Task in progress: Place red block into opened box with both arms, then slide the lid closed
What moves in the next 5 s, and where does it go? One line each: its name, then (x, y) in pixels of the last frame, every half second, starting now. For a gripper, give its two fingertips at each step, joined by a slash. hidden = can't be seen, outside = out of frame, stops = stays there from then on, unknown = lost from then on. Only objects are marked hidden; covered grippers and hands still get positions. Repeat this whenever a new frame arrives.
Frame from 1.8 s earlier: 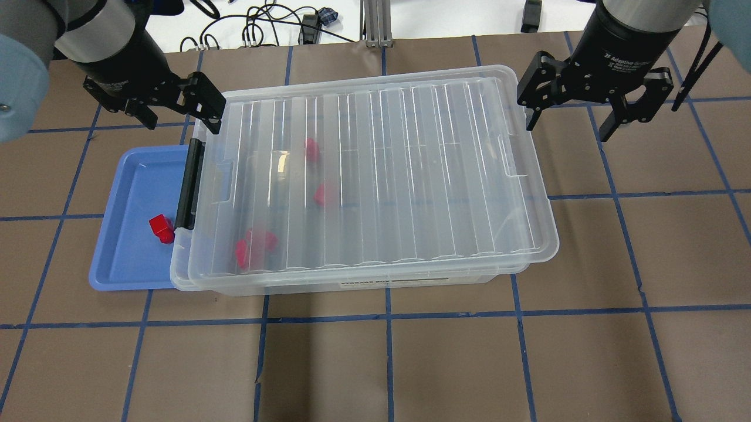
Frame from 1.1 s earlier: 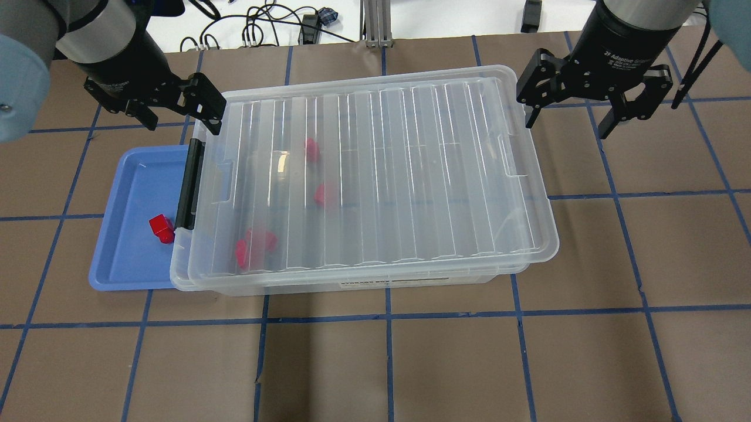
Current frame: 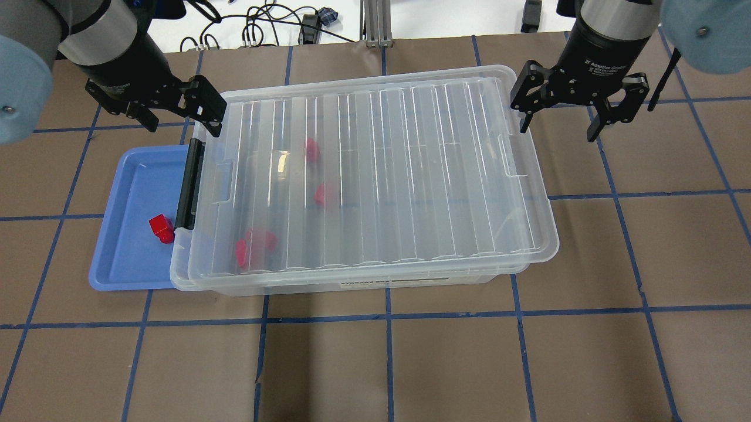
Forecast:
red block: (162, 229) (162, 229) (162, 229) (162, 229) (162, 229) (162, 229) (162, 229) (162, 229) (162, 229) (154, 219) (138, 200)
clear plastic lid: (368, 172) (368, 172) (368, 172) (368, 172) (368, 172) (368, 172) (368, 172) (383, 172) (404, 171) (418, 171) (431, 170)
robot's left gripper: (159, 127)/(216, 131) (158, 126)/(216, 130) (126, 126)/(186, 126) (98, 162)/(150, 151) (105, 195)/(150, 181) (120, 216)/(161, 201) (129, 228)/(169, 210) (137, 234)/(175, 216) (141, 233)/(179, 216) (151, 232)/(174, 222) (153, 227)/(168, 220)
robot's right gripper: (525, 129)/(586, 137) (517, 120)/(572, 126) (511, 125)/(563, 130) (513, 128)/(564, 131) (523, 126)/(573, 131) (517, 129)/(567, 135) (515, 134)/(564, 139) (525, 134)/(574, 138) (551, 128)/(600, 133) (569, 124)/(618, 128) (585, 124)/(635, 127)

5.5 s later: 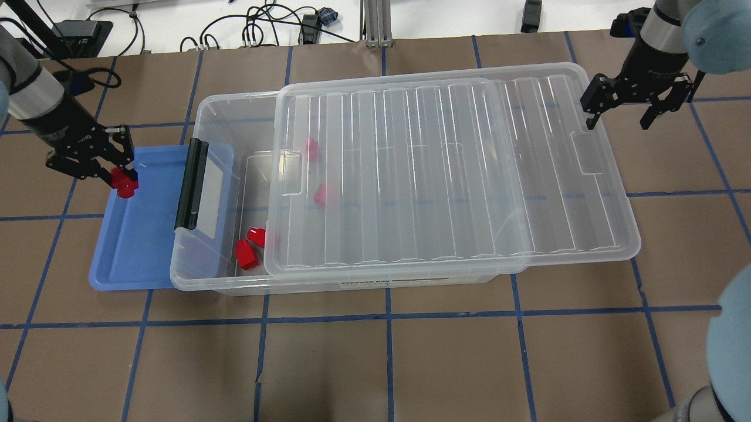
red block: (123, 182) (170, 173) (216, 167) (242, 180) (256, 190) (263, 198) (267, 206) (271, 211) (283, 213) stops
clear plastic lid: (442, 170) (457, 170) (471, 170) stops
robot's left gripper: (120, 185)/(137, 179) (171, 155)/(189, 151) (209, 167)/(227, 163) (236, 179)/(253, 173) (251, 188)/(267, 184) (258, 196)/(273, 192) (261, 204)/(276, 200) (262, 208)/(277, 205) (246, 190)/(277, 185) (221, 166)/(266, 159) (191, 134)/(245, 125)
robot's right gripper: (591, 126)/(641, 126) (607, 126)/(657, 125) (619, 128)/(669, 126) (623, 123)/(673, 121) (634, 106)/(688, 104) (648, 96)/(706, 92) (646, 96)/(704, 93) (644, 98)/(701, 94) (645, 99)/(702, 95) (647, 99)/(705, 95) (650, 101)/(708, 98)

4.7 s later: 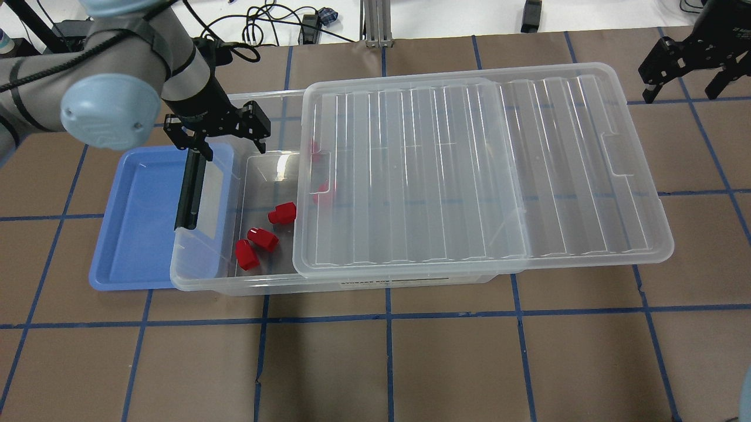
clear plastic lid: (473, 170) (473, 170) (473, 170) (473, 170) (473, 170) (473, 170) (463, 169) (433, 170) (400, 171) (379, 172) (373, 173)
robot's left gripper: (213, 156)/(260, 148) (180, 126)/(236, 117) (153, 115)/(214, 112) (150, 115)/(211, 116) stops
robot's right gripper: (648, 99)/(706, 95) (651, 104)/(709, 101) (669, 120)/(726, 121) (666, 134)/(721, 137) (656, 141)/(709, 144) (647, 149)/(699, 152) (635, 150)/(686, 151) (604, 146)/(656, 148) (565, 146)/(617, 149) (549, 147)/(601, 150) (542, 148)/(594, 150)

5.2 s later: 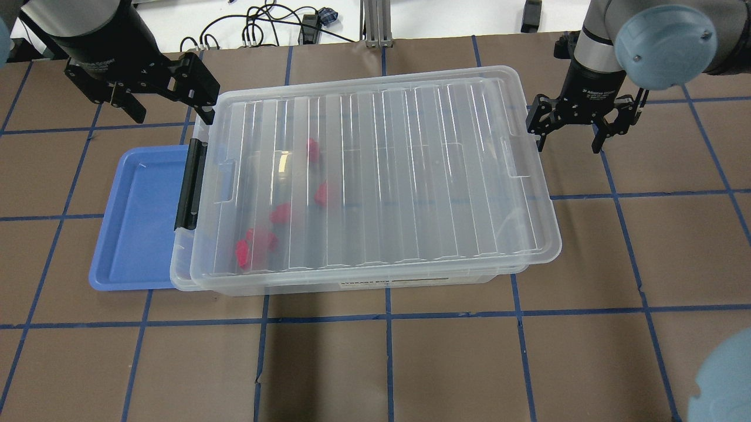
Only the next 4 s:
robot's right gripper: (541, 149)/(592, 150) (538, 149)/(589, 150) (537, 146)/(589, 147) (552, 117)/(609, 117) (540, 118)/(602, 120) (523, 119)/(586, 122) (528, 119)/(593, 122) stops

